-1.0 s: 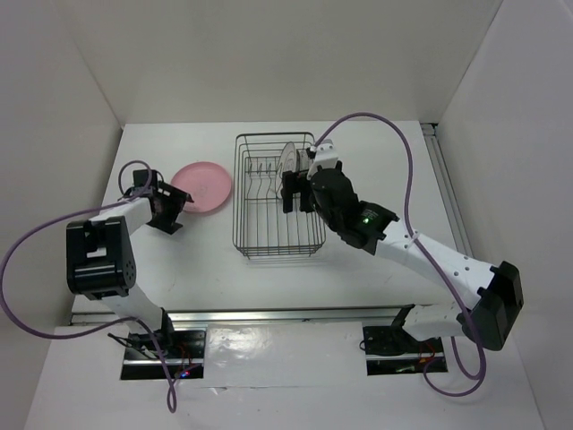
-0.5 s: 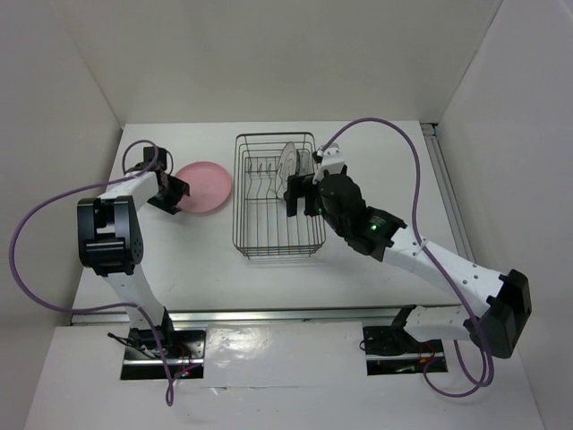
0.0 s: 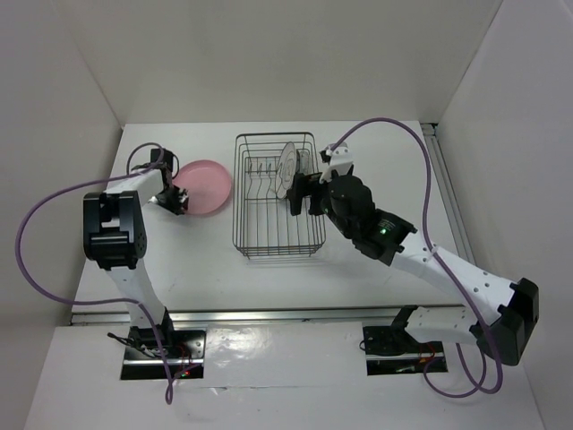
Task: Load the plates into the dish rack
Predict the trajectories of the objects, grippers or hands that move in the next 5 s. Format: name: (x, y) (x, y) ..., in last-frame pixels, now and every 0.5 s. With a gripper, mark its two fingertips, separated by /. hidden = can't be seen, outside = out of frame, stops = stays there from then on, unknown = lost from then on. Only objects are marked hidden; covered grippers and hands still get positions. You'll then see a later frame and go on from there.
pink plate: (201, 186) (191, 181) (193, 163) (216, 166) (227, 168) (230, 163) (233, 151) hidden (286, 133) (284, 137) (283, 140)
robot's left gripper: (181, 213)/(184, 209) (173, 201)/(173, 201) (154, 167)/(154, 167) (191, 187)/(191, 187) (197, 180)/(197, 180) (192, 183)/(199, 179) (158, 199)/(178, 179) (160, 209)/(179, 188) stops
robot's right gripper: (288, 190)/(320, 183) (286, 192)/(317, 183) (266, 190)/(293, 178) (252, 143)/(275, 129) (251, 146)/(263, 139) (252, 148)/(252, 148) (270, 125)/(270, 125) (306, 121)/(306, 121) (300, 126)/(300, 126) (293, 129)/(293, 129) (293, 130)/(293, 130)

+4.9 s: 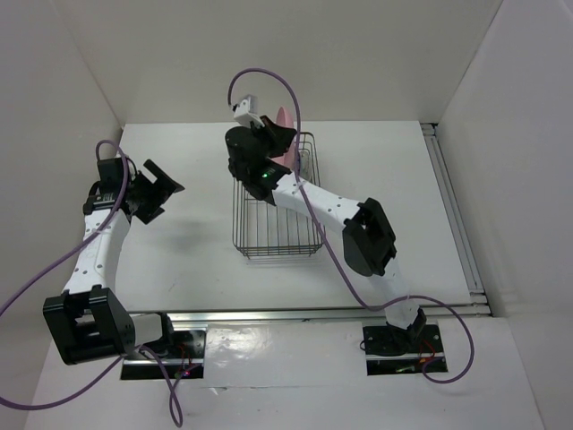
pink plate: (284, 139) (281, 145) (279, 146) (278, 149) (278, 154) (278, 161) (276, 166) stops
robot's left gripper: (163, 209)/(182, 187) (163, 209)/(182, 187) (164, 209)/(182, 187) (164, 208)/(183, 187) (165, 208)/(183, 187) (165, 208)/(184, 187) (166, 208)/(184, 187) (166, 208)/(184, 187) (166, 208)/(184, 187) (153, 194)/(173, 174) (144, 196)/(160, 174)
robot's right gripper: (293, 130)/(293, 130) (289, 135)/(289, 135) (287, 136)/(287, 136) (286, 139)/(286, 139) (285, 144)/(285, 144) (283, 147)/(284, 146) (279, 149)/(285, 147) (270, 145)/(286, 140) (253, 134)/(282, 125) (383, 121)/(417, 131) (403, 141)/(435, 156)

